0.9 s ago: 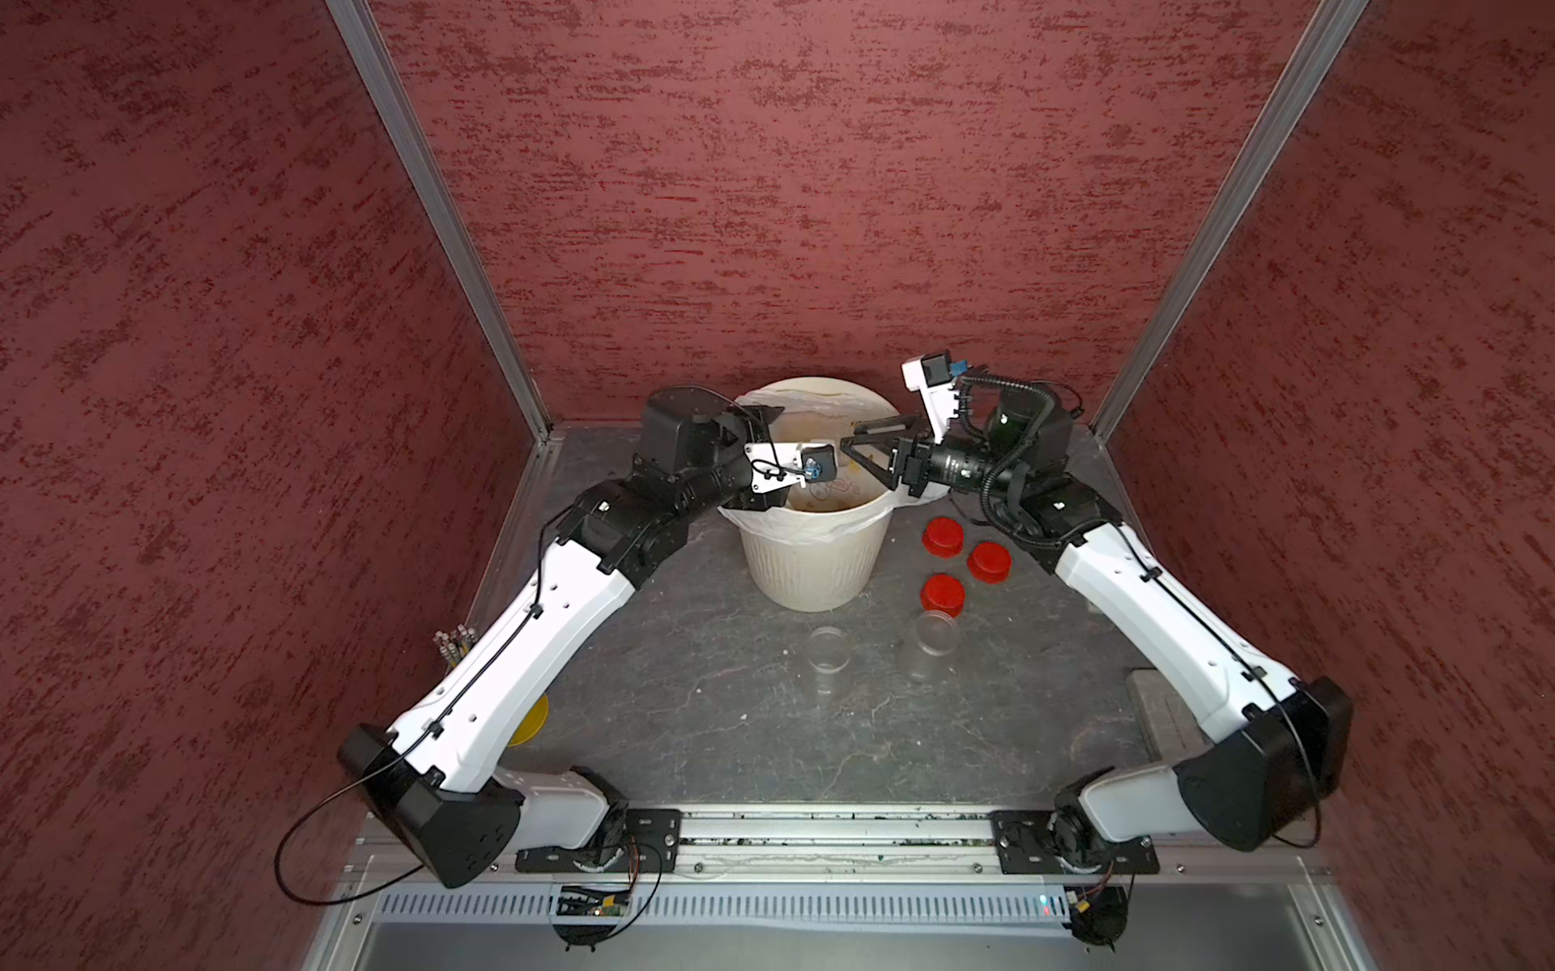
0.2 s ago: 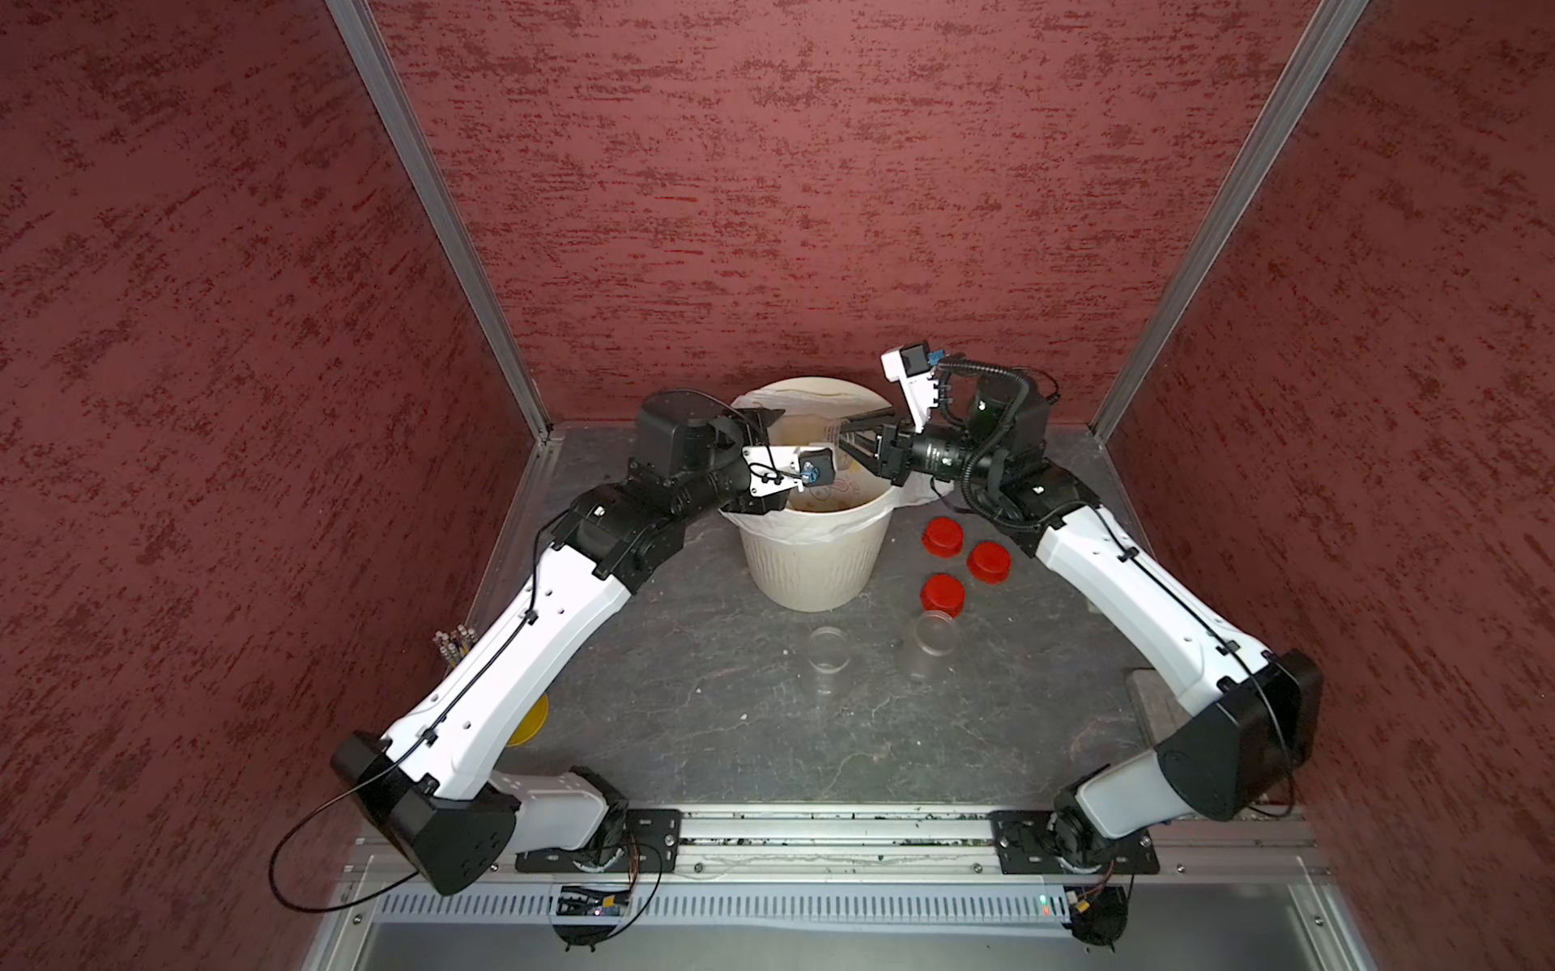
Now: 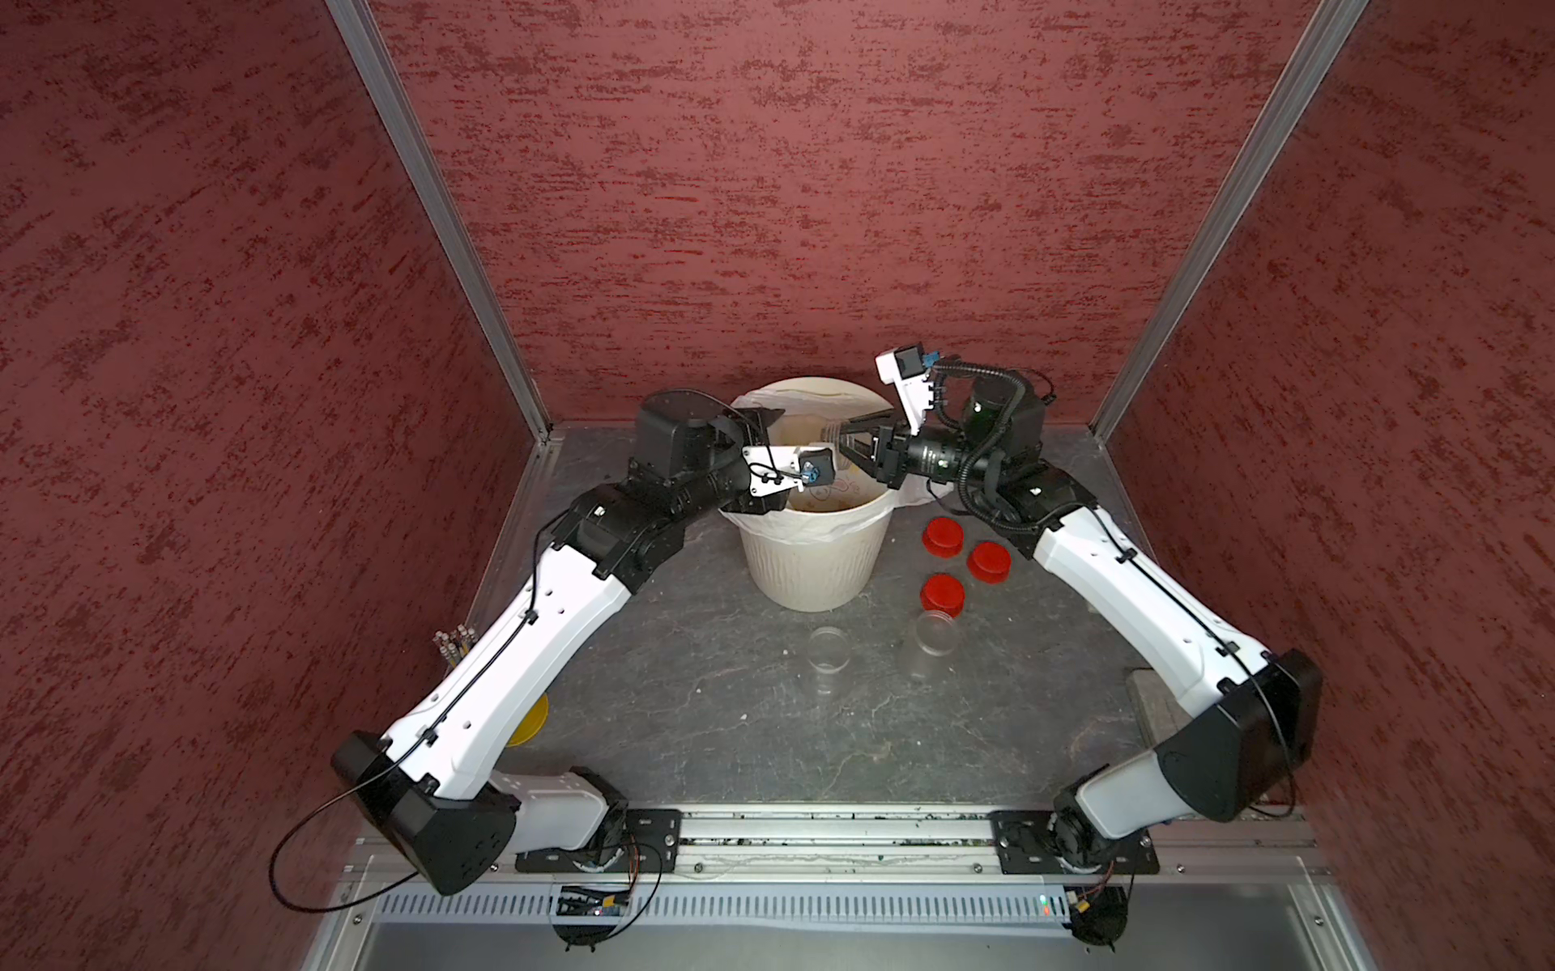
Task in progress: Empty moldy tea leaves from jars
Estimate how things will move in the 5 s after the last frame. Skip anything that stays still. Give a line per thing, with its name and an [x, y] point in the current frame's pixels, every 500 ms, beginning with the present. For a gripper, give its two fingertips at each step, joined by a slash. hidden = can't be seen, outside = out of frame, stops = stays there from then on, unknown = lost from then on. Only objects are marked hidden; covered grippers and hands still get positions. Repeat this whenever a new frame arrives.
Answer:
clear plastic jar: [799, 437] [798, 437] [794, 434] [794, 429] [810, 432] [749, 540] [762, 599] [752, 634] [751, 646] stops
robot's left gripper: [782, 412]/[792, 468] [780, 415]/[790, 472] [772, 405]/[786, 473] [730, 411]/[759, 483] [598, 419]/[672, 457] [529, 444]/[610, 448] [521, 445]/[604, 445] stops
robot's right gripper: [822, 435]/[827, 430] [821, 436]/[823, 434] [817, 437]/[819, 436] [836, 421]/[838, 420] [853, 420]/[856, 418] [781, 523]/[784, 520] [771, 587]/[774, 584] [765, 617]/[768, 614] [766, 624]/[768, 621] [765, 630]/[767, 627] [762, 637]/[769, 627]

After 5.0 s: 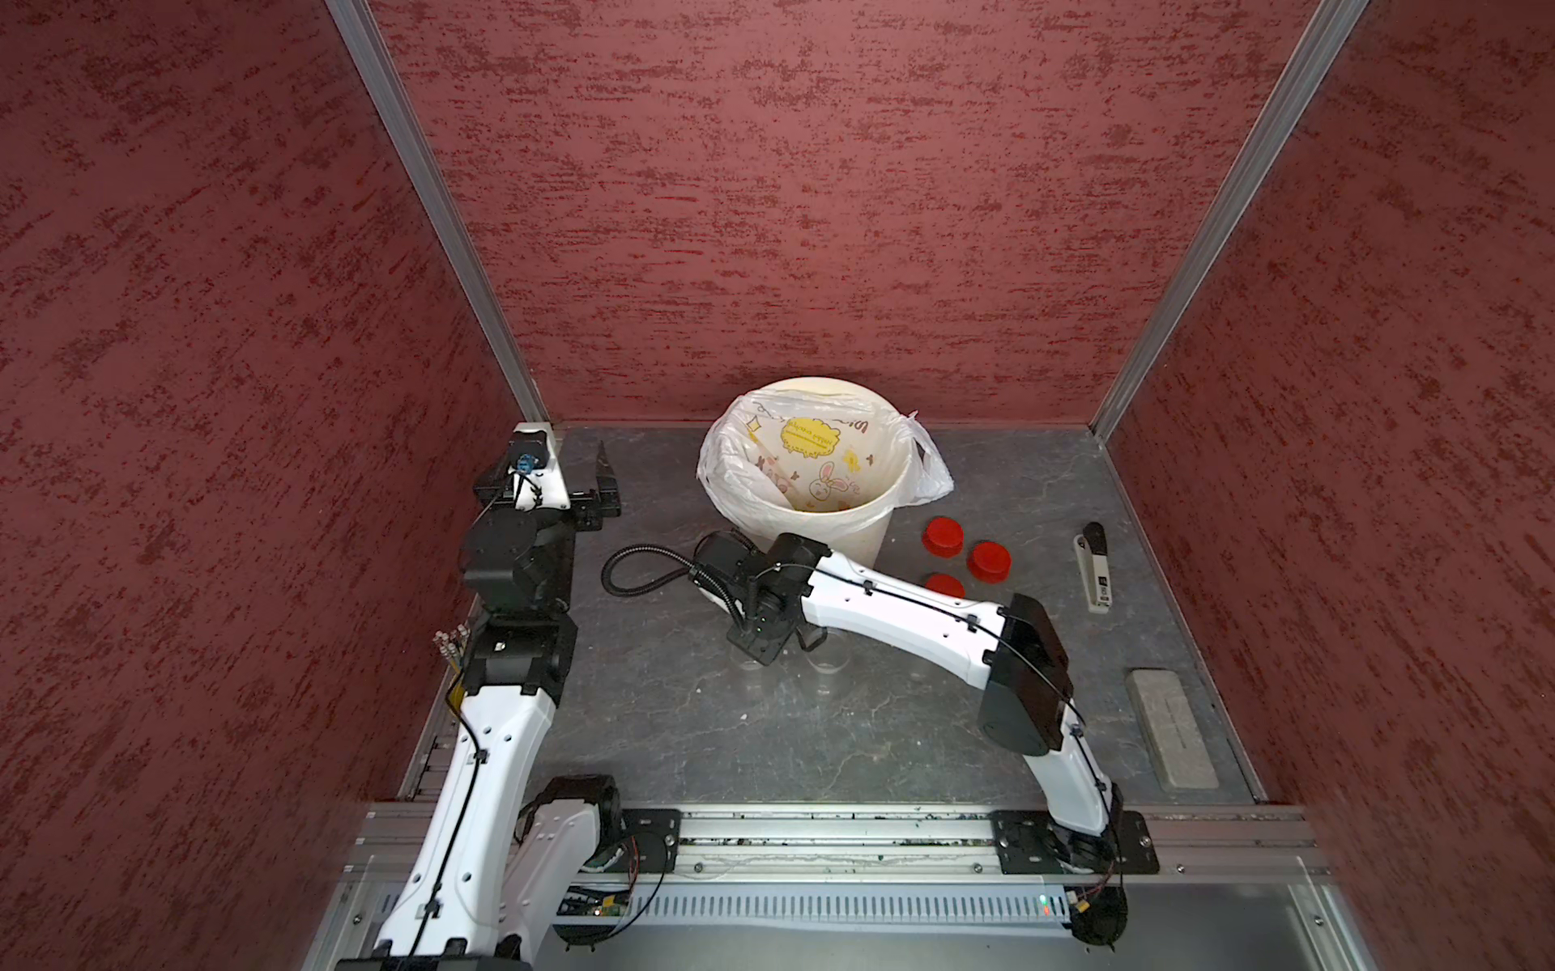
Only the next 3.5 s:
robot's left gripper: [515, 446]/[599, 444] [516, 446]/[601, 444] [518, 446]/[602, 445] [520, 442]/[604, 443] [546, 453]/[622, 457] [573, 484]/[639, 485] [595, 519]/[657, 518] [620, 543]/[679, 545]
robot's right gripper: [762, 637]/[769, 628] [751, 643]/[768, 620] [741, 609]/[777, 567] [829, 498]/[894, 461] [954, 472]/[1018, 468] [1001, 513]/[1060, 521] [1012, 534]/[1071, 542] [1014, 536]/[1074, 544]

